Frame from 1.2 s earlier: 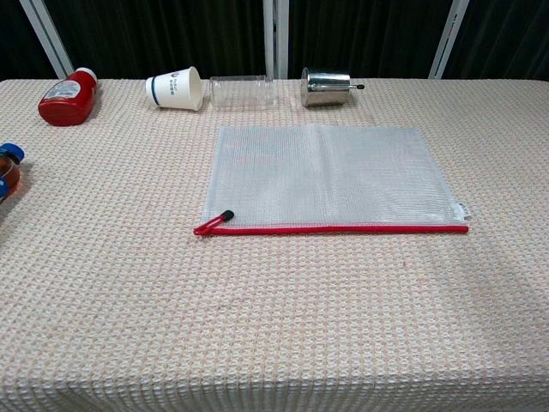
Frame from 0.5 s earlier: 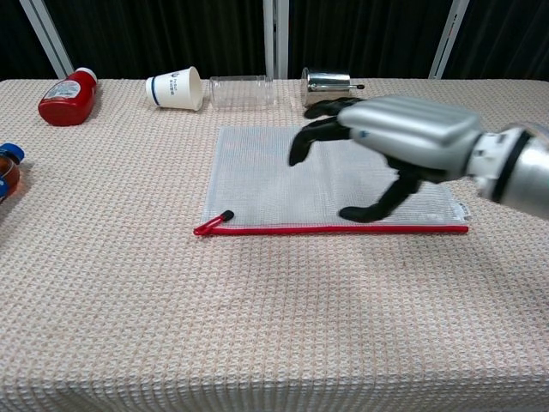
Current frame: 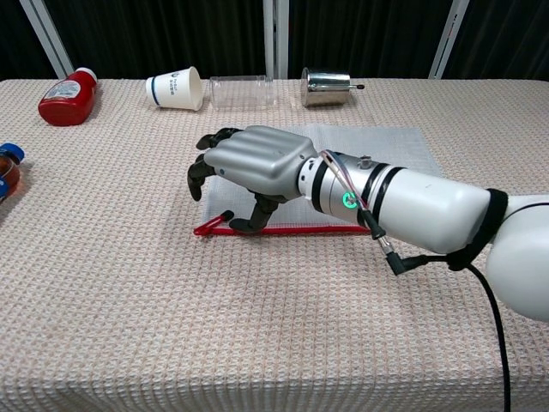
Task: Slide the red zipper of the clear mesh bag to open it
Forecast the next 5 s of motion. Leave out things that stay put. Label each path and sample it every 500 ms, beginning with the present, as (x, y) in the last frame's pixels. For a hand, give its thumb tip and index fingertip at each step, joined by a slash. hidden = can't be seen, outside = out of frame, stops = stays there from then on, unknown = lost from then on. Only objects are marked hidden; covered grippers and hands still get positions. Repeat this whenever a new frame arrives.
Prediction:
clear mesh bag with red zipper: (328, 180) (328, 180) (328, 180) (329, 181) (329, 177) (329, 166) (329, 161) (329, 161) (330, 161) (331, 160) (313, 154)
left robot hand: outside outside outside outside outside (120, 206)/(153, 138) (193, 191)/(202, 136) (216, 177)/(231, 142) (221, 169)/(225, 147) (230, 159)/(218, 148) (215, 154)/(202, 142)
right robot hand: (231, 224)/(197, 198) (226, 226)/(203, 210) (225, 227)/(214, 220) (219, 218)/(215, 215) (210, 185)/(206, 183) (199, 126)/(194, 124) (199, 109)/(193, 105) (198, 103)/(191, 100) (200, 104)/(193, 101) (205, 106)/(199, 102) (241, 108)/(236, 106)

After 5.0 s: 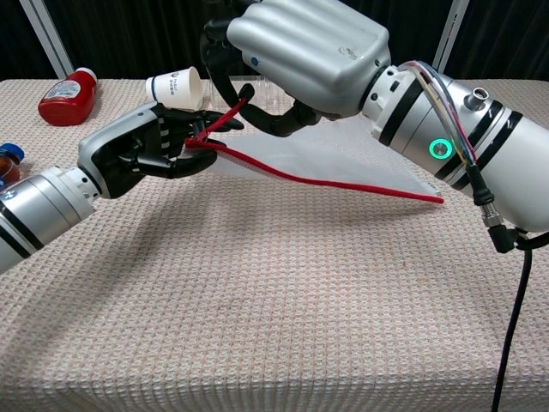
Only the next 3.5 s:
clear mesh bag with red zipper: (313, 154) (305, 156) (298, 151) (285, 147) (267, 138) (267, 139) (280, 156) (287, 166)
left robot hand: (215, 154)/(202, 142) (210, 144)/(197, 131) (205, 130)/(192, 123) (193, 122)/(179, 115) (176, 122)/(163, 115) (161, 127)/(148, 119) (151, 159)/(159, 129) outside
right robot hand: (241, 108)/(236, 106) (252, 122)/(246, 117) (262, 132)/(256, 126) (310, 137)/(304, 132) (403, 149)/(398, 143) (472, 156)/(468, 150) (474, 183)/(441, 127) outside

